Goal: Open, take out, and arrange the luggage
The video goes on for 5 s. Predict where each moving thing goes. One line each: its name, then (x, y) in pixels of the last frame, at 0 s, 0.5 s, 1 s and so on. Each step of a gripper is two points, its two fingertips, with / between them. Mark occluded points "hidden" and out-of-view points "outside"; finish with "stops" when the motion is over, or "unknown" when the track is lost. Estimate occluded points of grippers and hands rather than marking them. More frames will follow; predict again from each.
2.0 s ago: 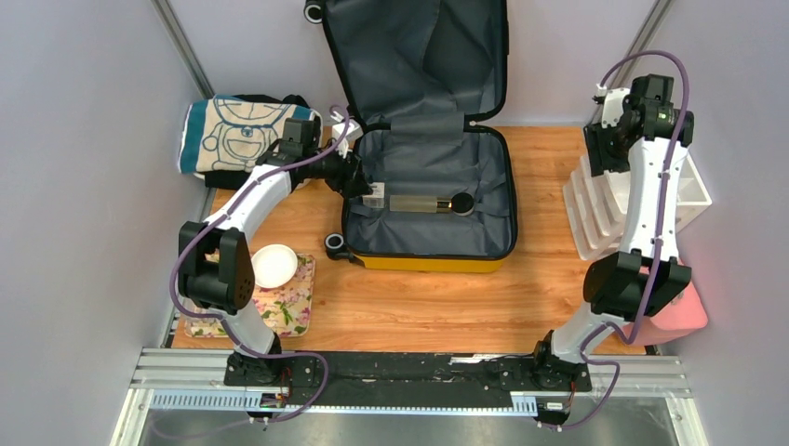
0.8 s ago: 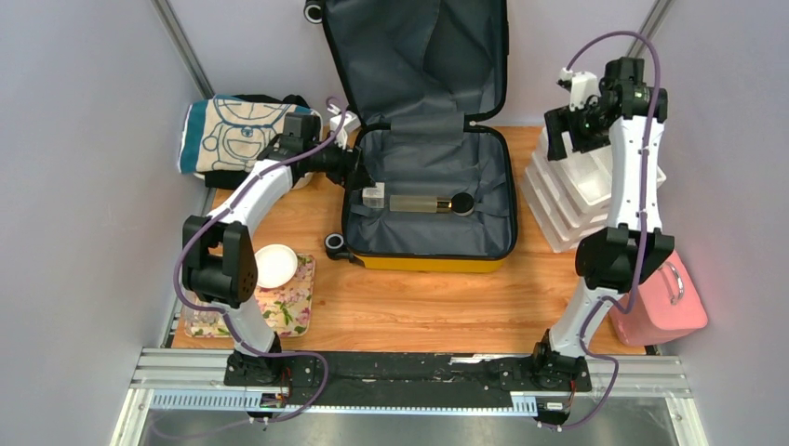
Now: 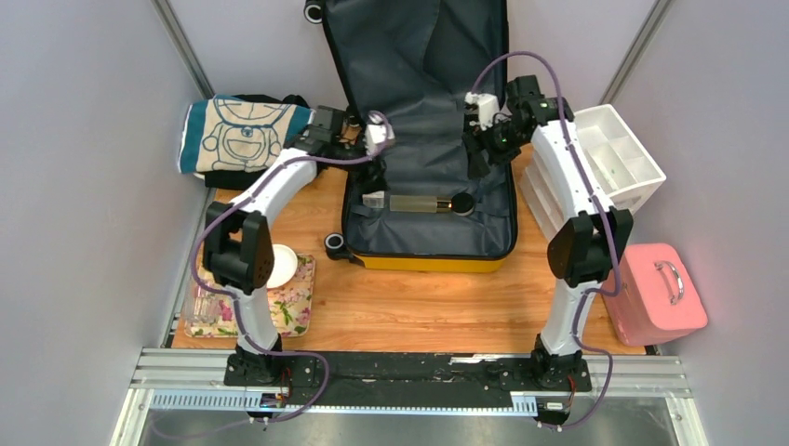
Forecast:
frosted bottle with gold cap: (420, 203) (420, 203) (423, 201) (423, 203) (420, 194) (417, 177) (414, 161) (412, 152) (412, 153) (455, 137) (583, 135)
robot's left gripper: (382, 167)/(389, 188) (411, 197)/(410, 212) (414, 193)/(413, 212) (415, 201)/(414, 209) (402, 196)/(406, 207) (392, 174)/(399, 179) (400, 164)/(407, 169) (404, 164)/(410, 168) (403, 163)/(411, 169) (386, 161)/(397, 172) (394, 155)/(404, 167)
robot's right gripper: (471, 176)/(491, 164) (486, 175)/(509, 162) (486, 179)/(509, 166) (485, 179)/(509, 167) (478, 162)/(501, 160) (460, 128)/(480, 140) (417, 134)/(437, 143) (405, 131)/(421, 137) (408, 132)/(417, 135) (447, 118)/(459, 118) (592, 102)/(611, 105)

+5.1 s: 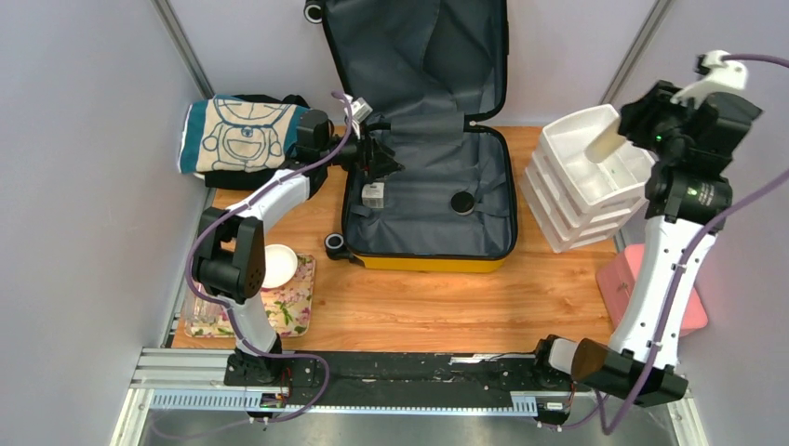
frosted bottle with gold cap: (613, 136) (648, 142) (645, 132) stops
small white box: (374, 195) (374, 195) (374, 195) (374, 195) (374, 195) (374, 195) (374, 195) (374, 196) (383, 198) (402, 203) (402, 203)
robot's left gripper: (397, 154)/(406, 167) (400, 163)/(408, 177) (391, 166)/(401, 179) (385, 173)/(396, 185) (375, 160)/(392, 170) (369, 168)/(393, 176) (373, 182)/(400, 188) (365, 190)/(393, 194) (384, 190)/(407, 196) (394, 194)/(419, 205) (387, 190)/(415, 194)
robot's right gripper: (624, 107)/(644, 113) (675, 103)/(694, 112) (663, 101)/(681, 109) (645, 104)/(664, 108) (632, 102)/(670, 108) (629, 65)/(679, 69) (598, 69)/(647, 67) (592, 78)/(639, 75) (591, 80)/(638, 78) (586, 83)/(632, 81) (584, 84)/(629, 82)

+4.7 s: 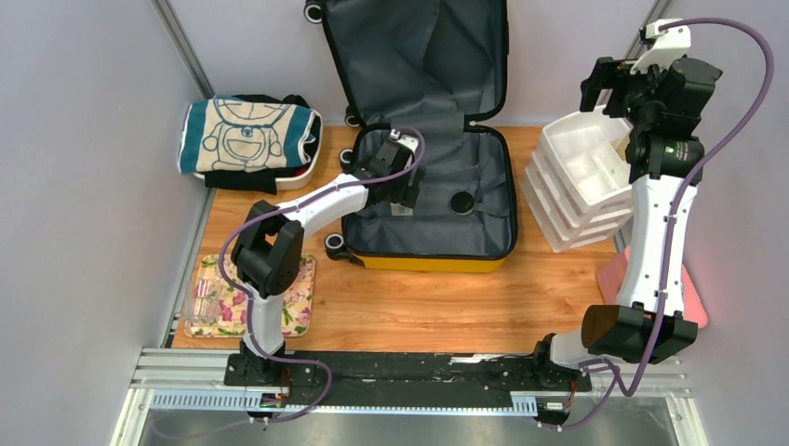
small white box: (402, 203) (402, 203) (406, 201) (409, 169) (414, 182) (417, 191) (417, 193) (436, 176) (490, 128) hidden (623, 155)
robot's left gripper: (385, 189)/(412, 198) (386, 200)/(413, 203) (397, 201)/(413, 205) (402, 171)/(410, 182) (413, 178)/(410, 202) (414, 180)/(410, 206) (414, 185)/(409, 210) (414, 181)/(411, 207) (401, 166)/(401, 197) (396, 166)/(401, 194) (402, 174)/(406, 202)
robot's right gripper: (585, 83)/(631, 81) (583, 87)/(628, 84) (576, 91)/(620, 89) (529, 118)/(561, 112) (489, 143)/(513, 125) (437, 206)/(439, 161) (420, 216)/(417, 173) (419, 205)/(418, 179) (454, 164)/(462, 141) (540, 131)/(560, 118) (602, 158)/(627, 148)

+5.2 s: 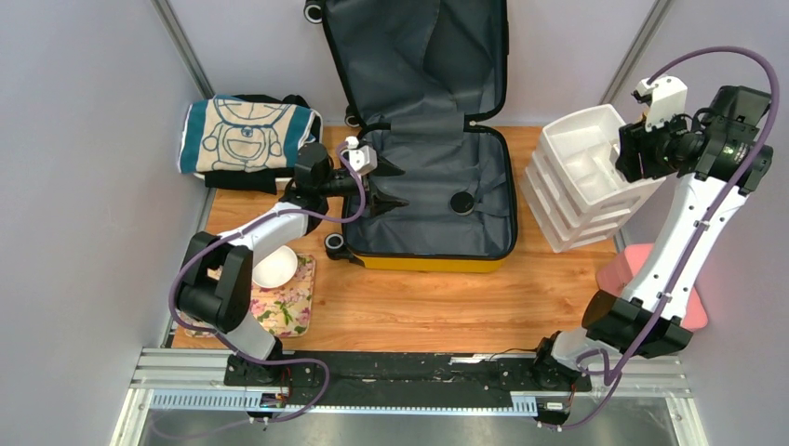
small white box: (623, 155) hidden hidden hidden (595, 132) (595, 132) (595, 132) (595, 132) (595, 132) (595, 132) hidden
robot's left gripper: (405, 174)/(409, 201) (405, 176)/(409, 204) (401, 179)/(407, 206) (400, 178)/(406, 206) (399, 180)/(405, 207) (395, 171)/(403, 196) (373, 159)/(388, 173) (365, 177)/(383, 186) (362, 178)/(380, 188) (362, 178)/(381, 187) (370, 178)/(385, 189)
robot's right gripper: (619, 164)/(646, 154) (566, 137)/(588, 125) (583, 126)/(605, 114) (590, 127)/(612, 116) (589, 122)/(623, 105) (534, 116)/(563, 96) (452, 191)/(471, 171) (448, 203)/(472, 187) (454, 214)/(477, 200) (455, 211)/(475, 200) (458, 197)/(476, 185)

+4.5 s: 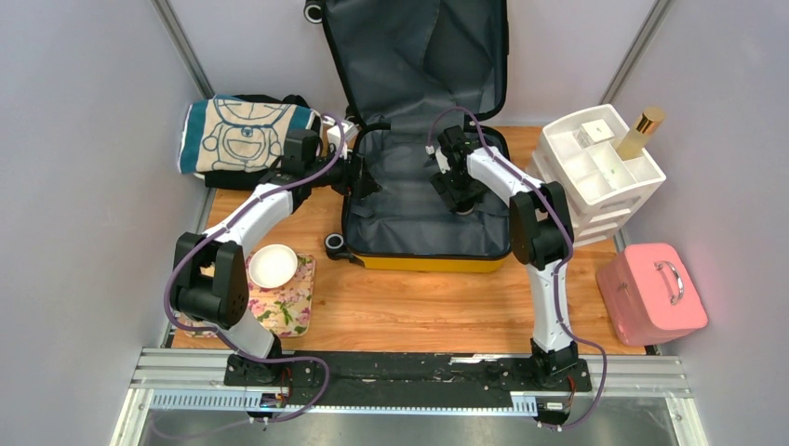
round black jar: (462, 202) hidden hidden hidden hidden (579, 131) (568, 131) (565, 132) (573, 133) stops
robot's left gripper: (362, 178)/(381, 187) (370, 178)/(385, 189) (377, 182)/(389, 193) (380, 178)/(391, 190) (379, 178)/(391, 189) (378, 175)/(391, 186) (379, 176)/(392, 187) (379, 174)/(392, 185) (379, 176)/(392, 187) (380, 175)/(393, 186) (370, 157)/(387, 165)
robot's right gripper: (456, 211)/(474, 200) (458, 193)/(476, 181) (521, 124)/(547, 113) (558, 125)/(585, 117) (567, 138)/(593, 132) (568, 136)/(594, 132) (555, 138)/(580, 132) (553, 139)/(579, 133) (564, 140)/(590, 136) (563, 137)/(596, 132) (538, 111)/(574, 105)

